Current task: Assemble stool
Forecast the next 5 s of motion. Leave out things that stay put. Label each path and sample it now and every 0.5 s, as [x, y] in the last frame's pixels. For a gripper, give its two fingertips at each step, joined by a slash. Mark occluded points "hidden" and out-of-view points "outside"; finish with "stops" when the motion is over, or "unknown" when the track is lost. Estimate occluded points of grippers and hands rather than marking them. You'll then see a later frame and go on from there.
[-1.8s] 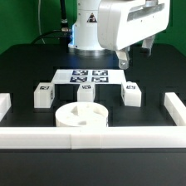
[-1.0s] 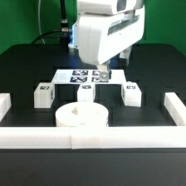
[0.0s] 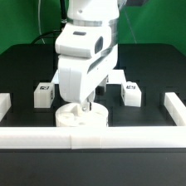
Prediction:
white round stool seat: [82, 118] [83, 118] [83, 117] [83, 117] [99, 117] [121, 117] [136, 118] [148, 118] [152, 118] stops
gripper: [86, 109]/[98, 95] [83, 118]/[95, 103] [86, 115]/[92, 107] [86, 115]/[92, 107] [95, 114]/[101, 107] [125, 116]/[130, 108] [144, 118]/[149, 110] [152, 118]/[156, 110] [158, 117]/[162, 109] [156, 117]/[163, 101] [145, 101]/[154, 88]

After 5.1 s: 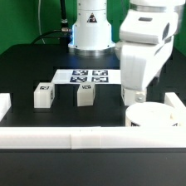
gripper: [139, 98]/[148, 85] [126, 89]/[138, 77] [115, 90]/[139, 82] [115, 90]/[145, 86] [116, 89]/[148, 90] [116, 90]/[147, 90] [117, 90]/[147, 89] [116, 91]/[145, 90] [119, 93]/[144, 92] [125, 94]/[140, 93] [128, 76]/[143, 75]

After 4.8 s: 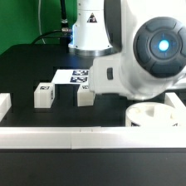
white stool leg with tags: hidden hidden [141, 65] [145, 58] [150, 65] [162, 76] [169, 82] [173, 86] [171, 90] [168, 92] [166, 95]
gripper: [127, 87]/[142, 86] [130, 74]/[146, 73] [132, 64]/[148, 63] [136, 55]/[154, 54] [138, 53]/[157, 51] [147, 63]/[166, 61] [159, 68]/[176, 67] [165, 75]/[181, 74] [162, 78]/[178, 77] [158, 81]/[173, 80] [156, 85]/[172, 84]

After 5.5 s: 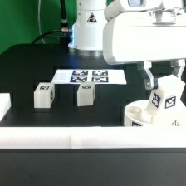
white stool leg with tags: [166, 99] [169, 99] [170, 101] stops
gripper: [156, 88]/[171, 87] [158, 88]/[174, 87] [155, 83]/[184, 80] [157, 69]/outside [152, 73]/[183, 69] [156, 75]/[184, 69] [164, 78]/[176, 69] [175, 86]/[168, 74] [181, 89]/[161, 76] outside/[159, 84] [177, 95]/[163, 88]

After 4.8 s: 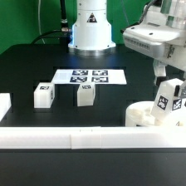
white stool leg with tags: [171, 101] [170, 101] [173, 101] [174, 101] [174, 101] [174, 101] [172, 101] [170, 101] [167, 101] [166, 100] [166, 99]
gripper: [181, 97]/[160, 86] [177, 95]/[164, 87] [175, 94]/[171, 87] [170, 93]/[175, 87] [168, 92]/[181, 88] [167, 90]/[184, 89] [164, 89]/[184, 91] [165, 88]/[183, 92] [166, 89]/[176, 94] [170, 88]/[171, 95] [174, 87]/[171, 96]

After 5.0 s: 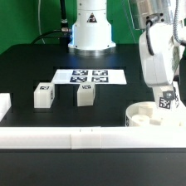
gripper: [174, 87]/[171, 96] [178, 74]/[179, 84] [171, 76]/outside [166, 73]/outside [161, 76]/outside [160, 79]/outside [163, 84]/outside [168, 92]/[179, 79] [164, 101]/[175, 87] [165, 98]/[172, 91] [163, 97]/[177, 92]

